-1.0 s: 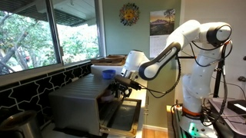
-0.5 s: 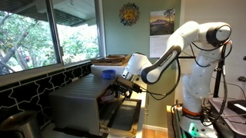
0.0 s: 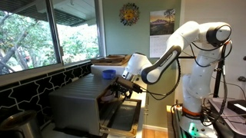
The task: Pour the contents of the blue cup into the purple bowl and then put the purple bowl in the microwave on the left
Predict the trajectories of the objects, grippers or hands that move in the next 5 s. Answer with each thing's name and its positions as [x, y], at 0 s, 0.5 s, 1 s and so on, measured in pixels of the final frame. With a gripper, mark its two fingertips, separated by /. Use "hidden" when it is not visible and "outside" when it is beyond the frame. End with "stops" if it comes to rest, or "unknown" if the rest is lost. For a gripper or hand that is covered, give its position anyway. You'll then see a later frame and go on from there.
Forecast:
gripper: [122, 101]/[111, 96] [122, 101]/[111, 96] [122, 101]/[111, 96] [121, 100]/[110, 95] [120, 99]/[110, 95] [119, 97]/[110, 94] [118, 93]/[109, 91] [117, 91]/[109, 90] [117, 91]/[110, 92] [118, 91]/[112, 93] [122, 87]/[117, 90]

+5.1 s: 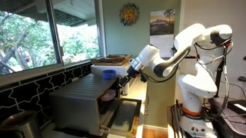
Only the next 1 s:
gripper: [122, 86]/[118, 89] [127, 77]/[124, 79] [129, 74]/[128, 74]

